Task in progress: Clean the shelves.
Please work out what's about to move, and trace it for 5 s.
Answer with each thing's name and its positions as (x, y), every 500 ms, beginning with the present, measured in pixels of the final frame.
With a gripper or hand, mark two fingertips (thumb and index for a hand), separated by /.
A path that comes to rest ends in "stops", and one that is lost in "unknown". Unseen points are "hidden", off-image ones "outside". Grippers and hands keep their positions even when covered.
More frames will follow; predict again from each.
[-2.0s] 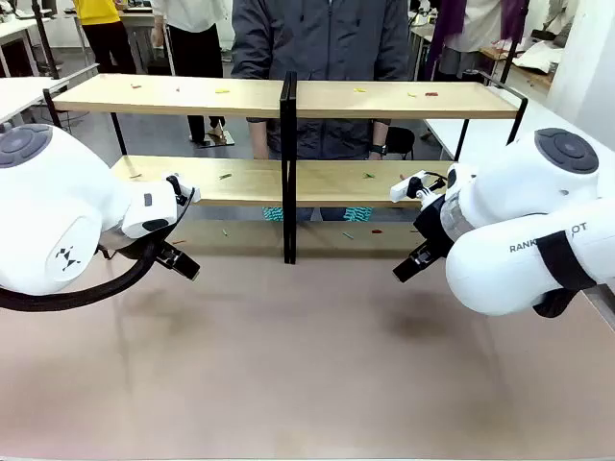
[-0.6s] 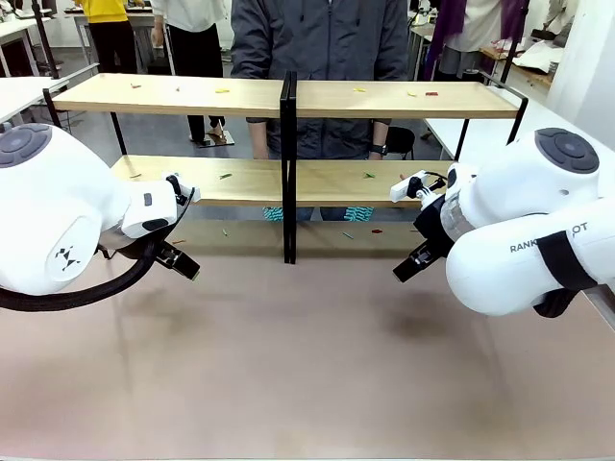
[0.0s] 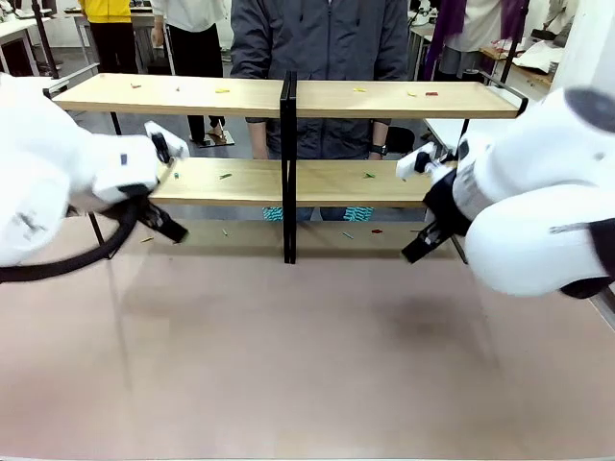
teal fluffy duster: (357, 213) (357, 213) (357, 213) (357, 213) (335, 147) (298, 37) (339, 11) (371, 9) (386, 16) (387, 26) (387, 34)
hand on the right: (365, 188)/(370, 197) (365, 188)/(370, 197) (365, 188)/(370, 197) (365, 188)/(370, 197) (354, 137)/(352, 148) (334, 53)/(322, 67) (356, 5)/(333, 13) (381, 4)/(356, 8) (381, 22)/(356, 29) stops
robot's left gripper: (188, 244)/(154, 219) (111, 144)/(67, 113) (115, 147)/(71, 115) (163, 123)/(107, 109) (164, 89)/(99, 88) (167, 86)/(103, 74) (167, 91)/(104, 71) (153, 80)/(89, 62) stops
robot's right gripper: (436, 236)/(404, 260) (476, 171)/(425, 201) (501, 160)/(444, 184) (530, 151)/(468, 167) (522, 157)/(462, 171) (516, 159)/(457, 173) (514, 161)/(456, 175) (511, 162)/(453, 175) (507, 162)/(450, 175) (501, 135)/(440, 142) (486, 118)/(427, 121)

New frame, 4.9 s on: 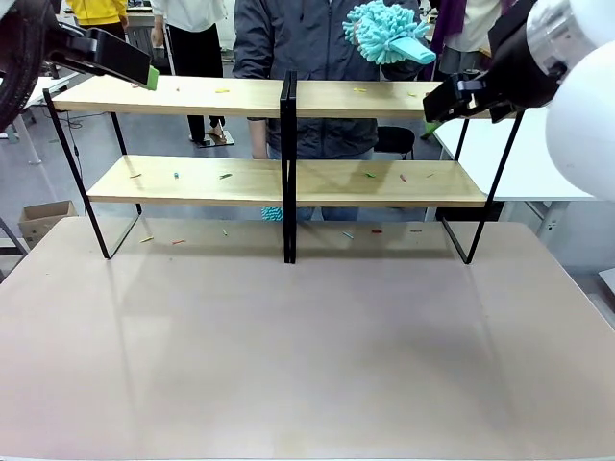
hand on the right: (377, 24)/(355, 30) (377, 21)/(355, 26) (377, 19)/(356, 23) (375, 17)/(353, 21) (373, 16)/(352, 20) stops
robot's right gripper: (489, 119)/(429, 124) (478, 107)/(417, 108) (479, 96)/(417, 103) (473, 89)/(408, 102) (474, 85)/(405, 102) (471, 75)/(399, 93) (470, 73)/(398, 91) (462, 82)/(391, 100) (458, 94)/(389, 107) stops

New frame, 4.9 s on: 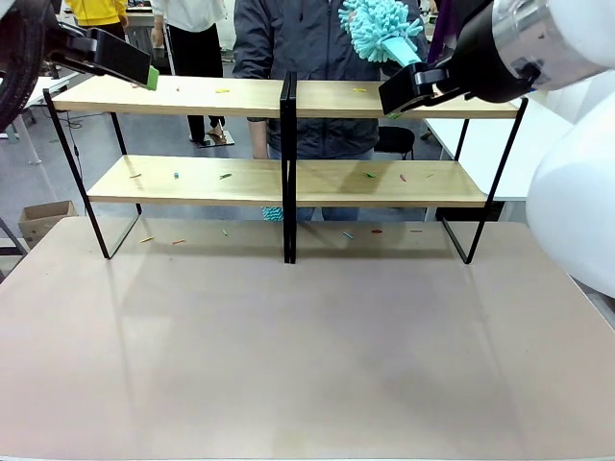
teal fluffy duster: (382, 32) (382, 31) (382, 31) (385, 31) (387, 31) (388, 30) (389, 29) (390, 28) (391, 25) (392, 22) (401, 22)
hand on the right: (372, 12)/(350, 16) (372, 12)/(350, 16) (372, 12)/(350, 15) (373, 12)/(351, 15) (375, 12)/(353, 15) (377, 12)/(355, 15) (377, 12)/(355, 15) (378, 12)/(356, 15) (379, 11)/(357, 14) (375, 10)/(351, 11) (363, 26)/(336, 33)
robot's right gripper: (462, 95)/(392, 107) (461, 87)/(396, 89) (494, 60)/(450, 35) (518, 70)/(512, 16) (489, 36)/outside (453, 52)/outside (432, 51)/(422, 3) (418, 57)/(407, 9) (400, 40)/(400, 37) (398, 46)/(397, 40) (413, 52)/(412, 45)

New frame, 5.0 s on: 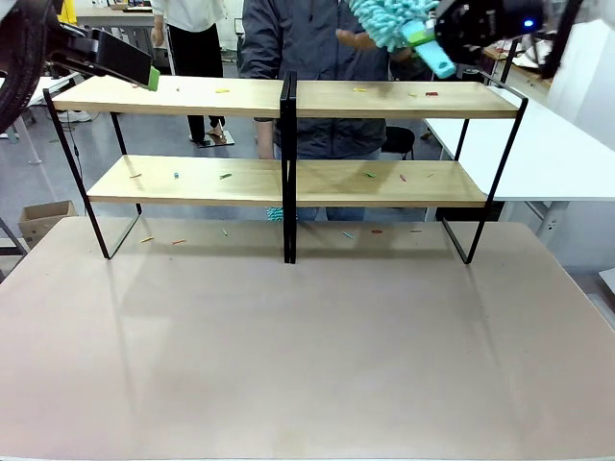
teal fluffy duster: (401, 22) (519, 65) (553, 58) (586, 52) (613, 46) hidden hidden hidden hidden hidden hidden
teal fluffy duster: (279, 211) (291, 208) (303, 199) (315, 189) (331, 181) (344, 171) (339, 171) (331, 176) (322, 180) (314, 184) (305, 188)
light blue paper scrap: (348, 235) (348, 235) (348, 235) (348, 235) (348, 235) (348, 235) (360, 236) (376, 238) (392, 239) (408, 240) (424, 241)
red paper scrap: (377, 231) (377, 231) (377, 231) (377, 231) (377, 231) (377, 231) (385, 232) (396, 233) (407, 233) (418, 234) (428, 235)
thin dark red paper scrap: (416, 230) (416, 230) (416, 230) (416, 230) (416, 230) (416, 230) (421, 231) (426, 231) (431, 232) (437, 232) (442, 233)
hand on the left: (274, 187)/(269, 196) (284, 185)/(280, 194) (296, 176)/(291, 185) (308, 168)/(302, 177) (319, 163)/(312, 172) (328, 149)/(319, 158) (325, 149)/(316, 158) (319, 153)/(311, 163) (313, 158)/(305, 167) (307, 162)/(300, 172) (301, 166)/(294, 176)
hand on the right: (363, 26)/(336, 33) (390, 182)/(395, 193) (368, 176)/(371, 187) (346, 169)/(347, 181) (336, 163)/(334, 176) (363, 173)/(364, 185) (371, 177)/(372, 189) (374, 180)/(375, 192) (378, 182)/(378, 195) (381, 185)/(380, 198) (384, 187)/(383, 200)
robot's right gripper: (413, 52)/(412, 45) (546, 125)/(545, 119) outside outside outside outside outside outside outside outside outside

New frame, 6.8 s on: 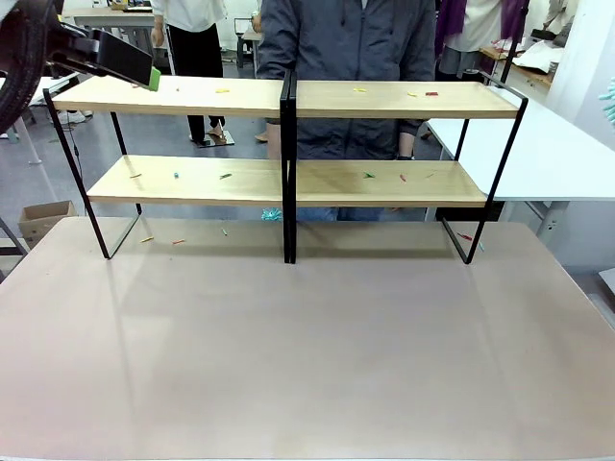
teal fluffy duster: (611, 104) (608, 116) (607, 118) (607, 118) (607, 118) (607, 118) (607, 118) (607, 118) (587, 126) (537, 174) (468, 247)
teal fluffy duster: (275, 204) hidden hidden hidden (273, 173) (238, 86) (234, 104) (229, 131) (200, 129) (153, 157) (94, 204)
green paper scrap: (226, 176) (226, 176) (226, 176) (226, 176) (226, 176) (226, 176) (226, 176) (223, 176) hidden hidden (98, 283)
hand on the left: (280, 182)/(274, 192) (274, 211)/(269, 219) (271, 214)/(266, 220) (260, 168)/(259, 180) (249, 121)/(253, 140) (221, 49)/(213, 58) (226, 70)/(216, 74) (228, 81)/(218, 85) (202, 79)/(191, 82) (167, 103)/(158, 101) (126, 144)/(121, 134)
hand on the right: (397, 197)/(393, 210) (378, 210)/(378, 217) (383, 216)/(390, 221) (382, 199)/(387, 208) (381, 182)/(383, 195) (388, 181)/(390, 194) stops
robot's right gripper: outside outside outside outside outside outside outside outside outside outside (526, 316)/(523, 319)

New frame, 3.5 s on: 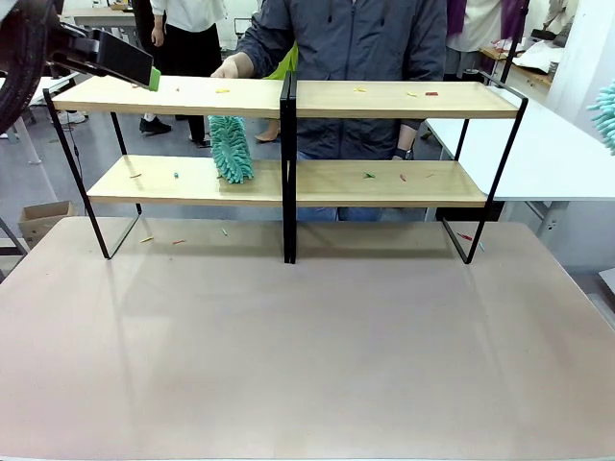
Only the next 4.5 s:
teal fluffy duster: (607, 118) (587, 126) (537, 174) (468, 247) (461, 252) (420, 213) (423, 201) (490, 194) (518, 218) (535, 250)
teal fluffy duster: (229, 131) (200, 129) (153, 157) (94, 204) (119, 176) (220, 141) (252, 184) hidden hidden (247, 173)
thin reddish paper scrap: (135, 176) (135, 176) hidden hidden (87, 298) stops
small blue paper scrap: (176, 175) (176, 175) hidden hidden (97, 256) stops
green paper scrap: (223, 176) hidden hidden (98, 283) stops
small pink paper scrap: (403, 178) (403, 178) (403, 178) (403, 178) (403, 178) hidden hidden (425, 177) stops
hand on the left: (228, 81)/(218, 85) (202, 79)/(191, 82) (167, 103)/(158, 101) (126, 144)/(121, 134) (144, 137)/(134, 130) (232, 123)/(222, 124) (252, 165)/(246, 173) (257, 206)/(253, 213) (247, 182)/(244, 191) (233, 142)/(230, 155)
hand on the right: (386, 182)/(388, 195) (386, 182)/(388, 194) (387, 182)/(389, 194) (390, 182)/(392, 195) (390, 182)/(392, 195) (381, 186)/(380, 198) (372, 202)/(372, 211) (375, 213)/(380, 219) (367, 200)/(371, 208) (356, 181)/(356, 192)
robot's right gripper: outside outside outside (526, 316)/(523, 319) (526, 299)/(522, 303) (462, 245)/(457, 247) (453, 240)/(447, 241) (524, 228)/(516, 229) (536, 227)/(527, 228) (548, 265)/(542, 266)

